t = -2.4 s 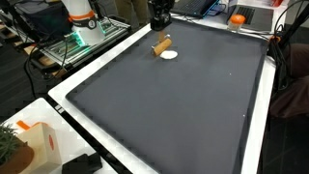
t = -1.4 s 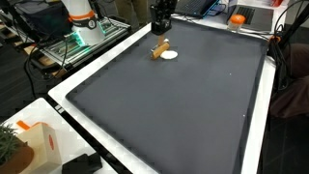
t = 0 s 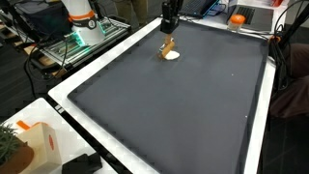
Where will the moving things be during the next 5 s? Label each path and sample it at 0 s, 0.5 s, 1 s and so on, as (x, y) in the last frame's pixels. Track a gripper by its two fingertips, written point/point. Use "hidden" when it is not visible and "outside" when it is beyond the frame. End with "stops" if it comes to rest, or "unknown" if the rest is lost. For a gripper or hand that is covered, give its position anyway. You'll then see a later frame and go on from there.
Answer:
wooden roller: (167, 47) (168, 48) (170, 49) (180, 49) (191, 50) (169, 24) (159, 16) (148, 8) (143, 0) (152, 2) (160, 3)
gripper: (169, 28)/(173, 24) (171, 30)/(175, 25) (174, 30)/(178, 25) (183, 30)/(188, 25) (191, 28)/(196, 24) outside outside outside outside outside outside

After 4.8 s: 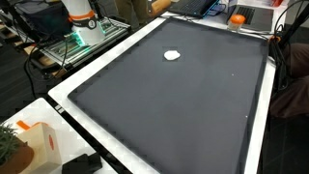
wooden roller: (159, 3) (162, 4) (166, 6) (169, 7) (173, 8) (171, 12) (169, 20) (173, 23) (179, 26) (183, 28) (186, 30)

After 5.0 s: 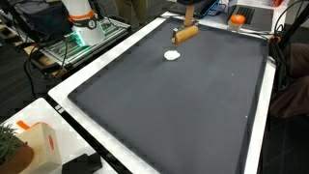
wooden roller: (186, 30) (186, 30) (186, 29) (187, 30) (191, 36) (195, 37) (193, 37) (191, 38) (190, 41) (187, 43) (187, 45)
gripper: outside outside outside outside (200, 9)/(208, 6) (204, 10)/(212, 8) (202, 11)/(209, 8) (203, 13)/(211, 11) (203, 20)/(210, 17) (201, 24)/(207, 21) (200, 28)/(207, 25)

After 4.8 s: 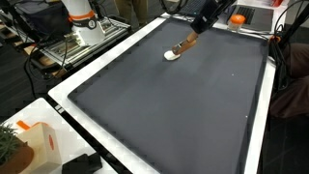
wooden roller: (186, 44) (188, 47) (190, 48) (191, 47) (197, 35) (194, 19) (189, 8) (193, 11) (196, 11) (183, 5) (182, 10)
gripper: (200, 26)/(207, 23) (202, 30)/(209, 27) (205, 30)/(211, 27) (205, 30)/(212, 26) (212, 12)/(219, 8) outside outside outside outside outside outside

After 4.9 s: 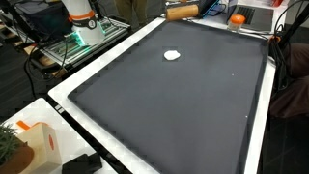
wooden roller: (182, 10) (182, 13) (186, 13) (186, 15) (190, 20) (188, 22) (182, 26) (177, 27) (176, 26) (174, 23) (170, 18)
gripper: outside outside outside outside outside outside outside outside outside (172, 2)/outside (173, 5)/(181, 1)

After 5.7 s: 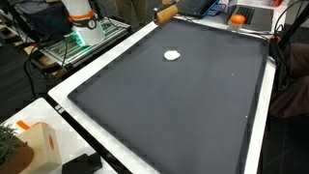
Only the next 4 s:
wooden roller: (166, 11) (164, 16) (164, 19) (170, 19) (173, 27) (174, 38) (174, 41) (174, 43) (174, 45)
gripper: outside outside outside outside outside (173, 13)/(183, 15) (174, 18)/(184, 19) (170, 23)/(180, 24) (170, 25)/(179, 27)

